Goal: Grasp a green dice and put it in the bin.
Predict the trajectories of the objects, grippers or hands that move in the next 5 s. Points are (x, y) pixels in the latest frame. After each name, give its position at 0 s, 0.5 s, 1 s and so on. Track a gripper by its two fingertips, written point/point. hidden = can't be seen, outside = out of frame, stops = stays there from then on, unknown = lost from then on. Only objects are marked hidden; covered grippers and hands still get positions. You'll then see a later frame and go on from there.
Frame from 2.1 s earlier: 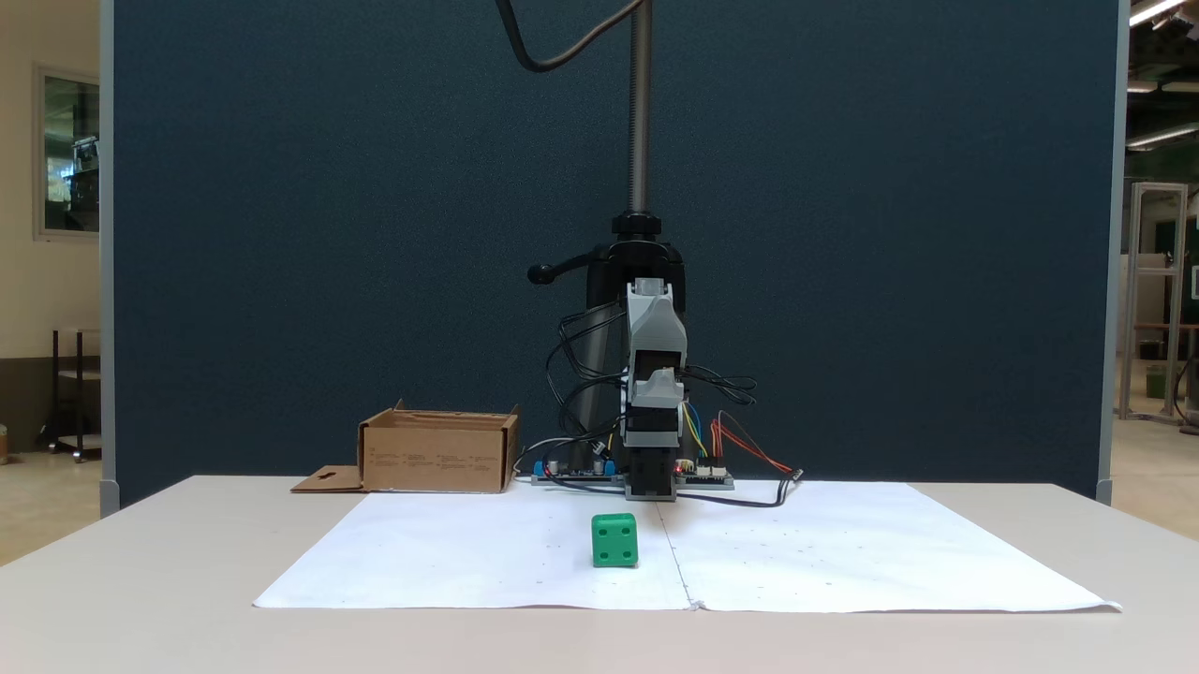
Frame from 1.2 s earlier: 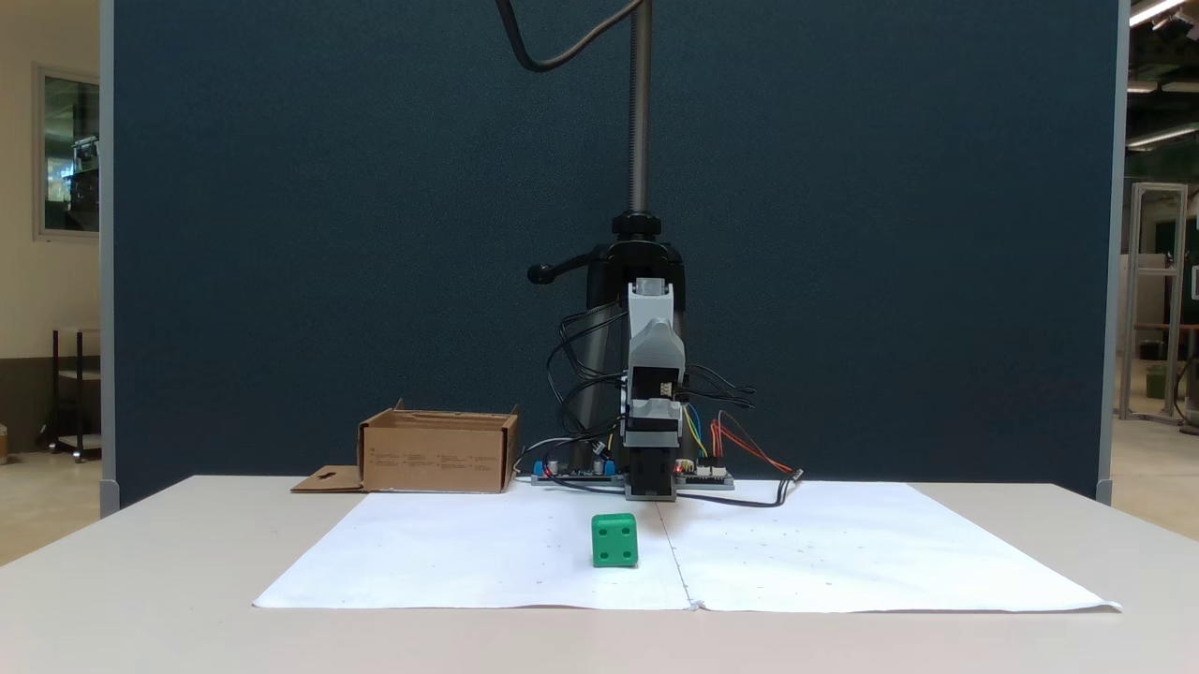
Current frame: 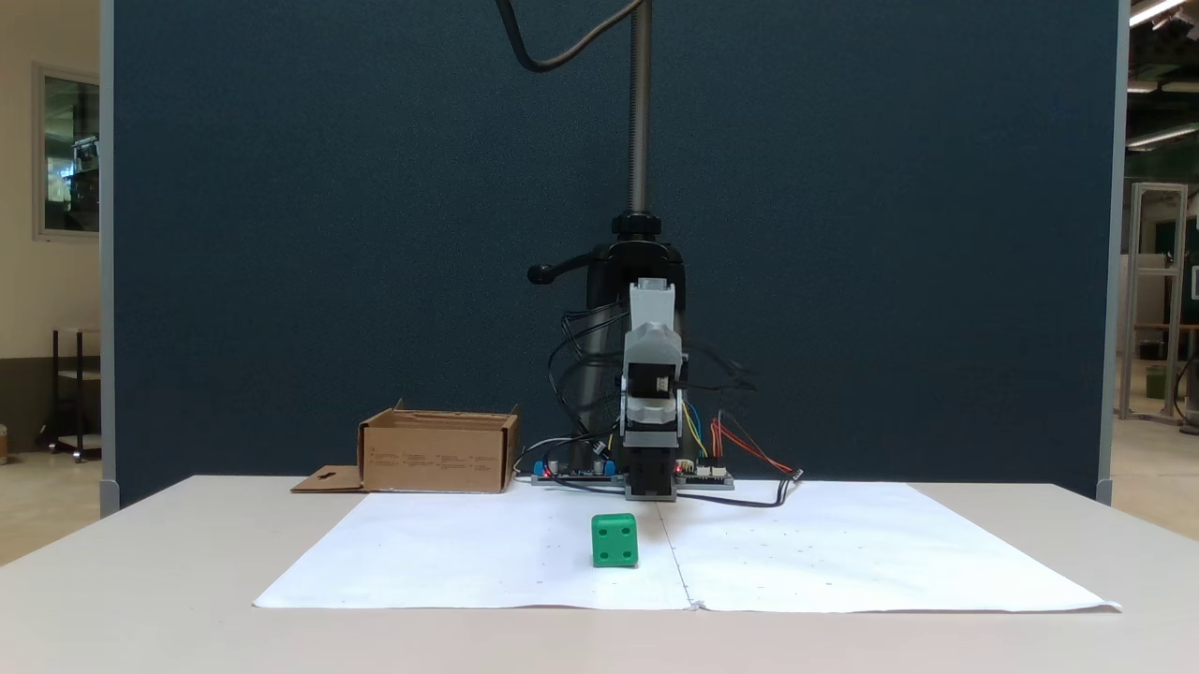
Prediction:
gripper: (660, 289)/(659, 349) (668, 384)/(663, 435) (664, 306)/(660, 353) (661, 337)/(658, 364) (653, 326)/(650, 355) (624, 365)/(624, 386) (614, 408)/(616, 418) (613, 438)/(615, 441) (618, 464)/(619, 462) (630, 483)/(629, 479) (612, 484)/(619, 483)

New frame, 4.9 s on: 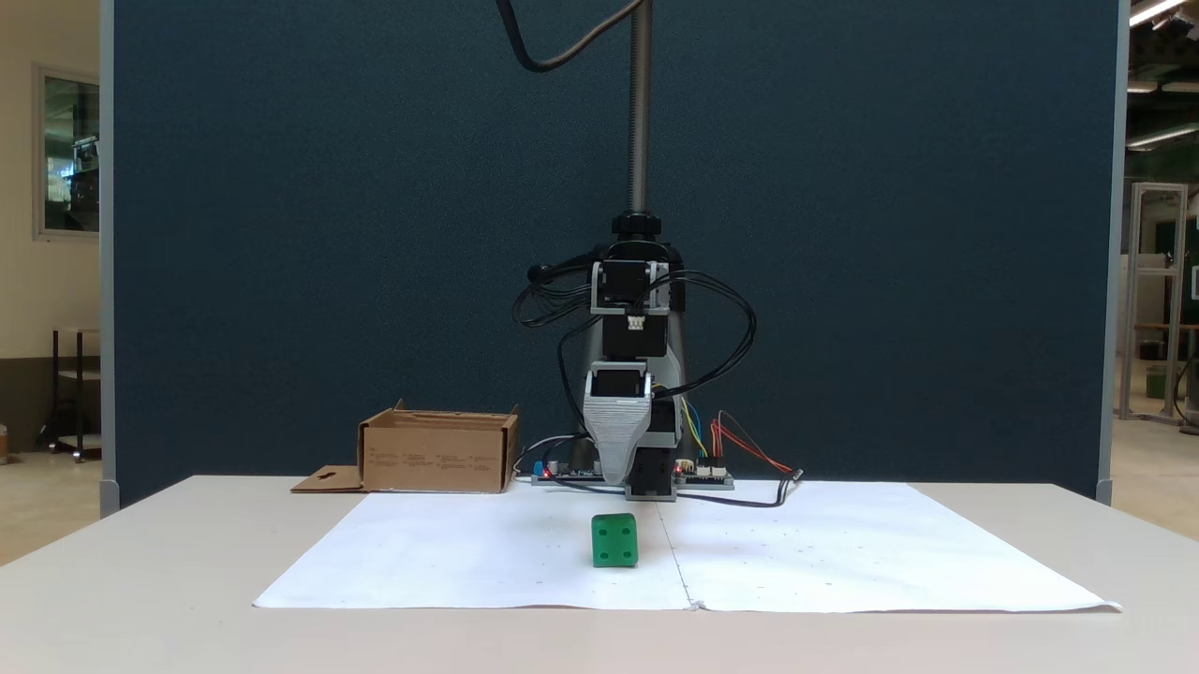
gripper: (615, 484)/(621, 483) (607, 494)/(615, 491) (607, 507)/(616, 501) (608, 516)/(616, 508) (607, 528)/(615, 521) (598, 557)/(608, 546) (603, 559)/(607, 549) (615, 560)/(615, 551) (614, 564)/(614, 557) (616, 575)/(616, 564) (611, 569)/(611, 567)

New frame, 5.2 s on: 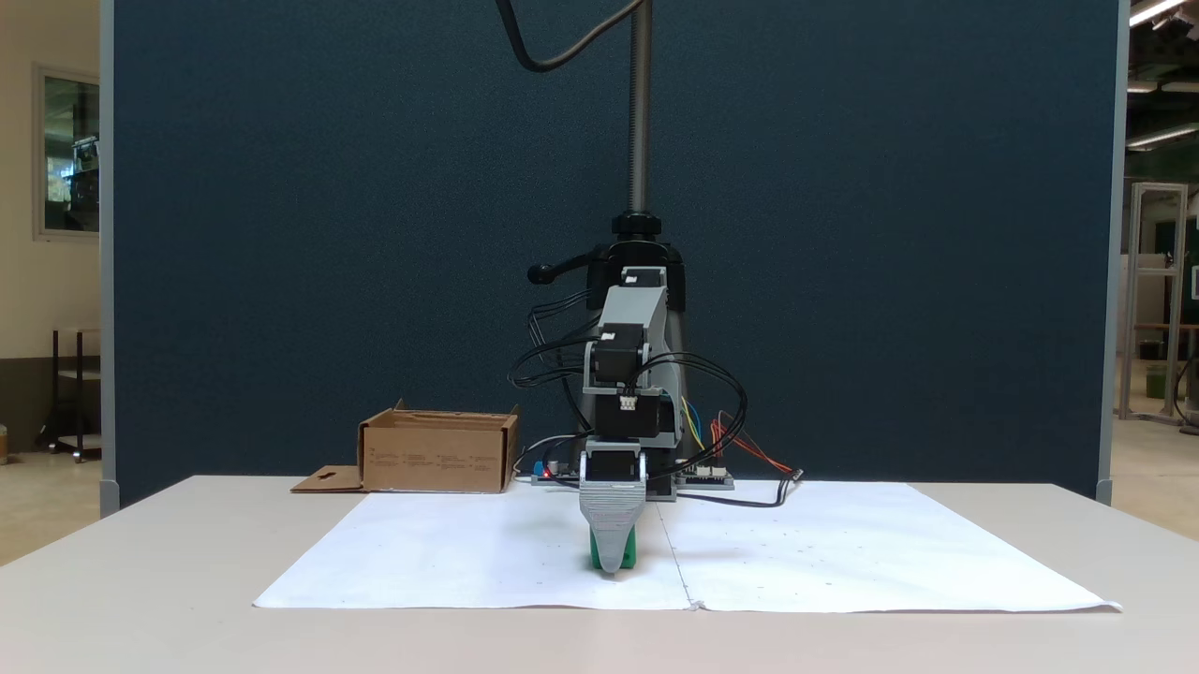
green dice: (613, 541) (612, 541) (609, 540) (576, 496) (495, 391) (430, 337) (432, 350) (440, 398) hidden hidden hidden
gripper: (611, 573)/(611, 570) (612, 581)/(612, 579) (605, 580)/(607, 578) (586, 541)/(591, 546) (443, 371)/(460, 390) (357, 301)/(377, 321) (378, 321)/(397, 337) (400, 376)/(422, 387) (380, 368)/(424, 388) (349, 300)/(392, 337) (427, 248)/(459, 304)

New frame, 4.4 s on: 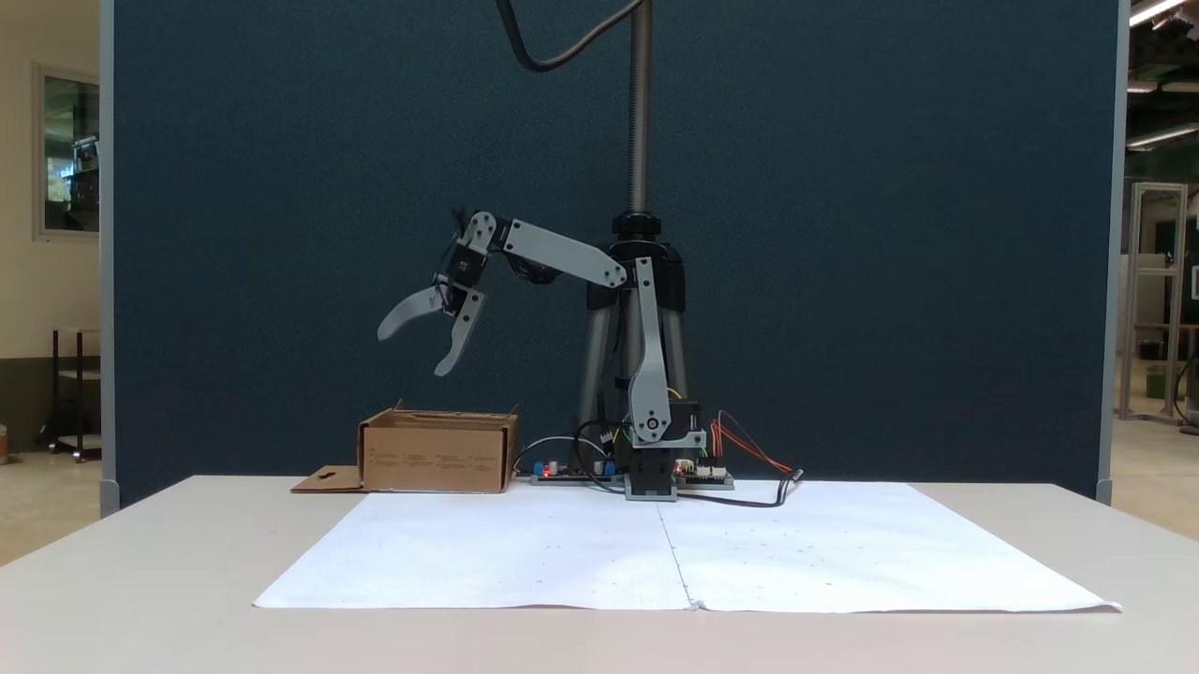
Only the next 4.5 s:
gripper: (353, 315)/(394, 348) (391, 252)/(428, 306) (586, 233)/(594, 301) (659, 117)/(660, 188) (673, 154)/(674, 215) (668, 295)/(669, 356) (664, 294)/(665, 349) (663, 282)/(664, 334) (663, 282)/(664, 334) unknown

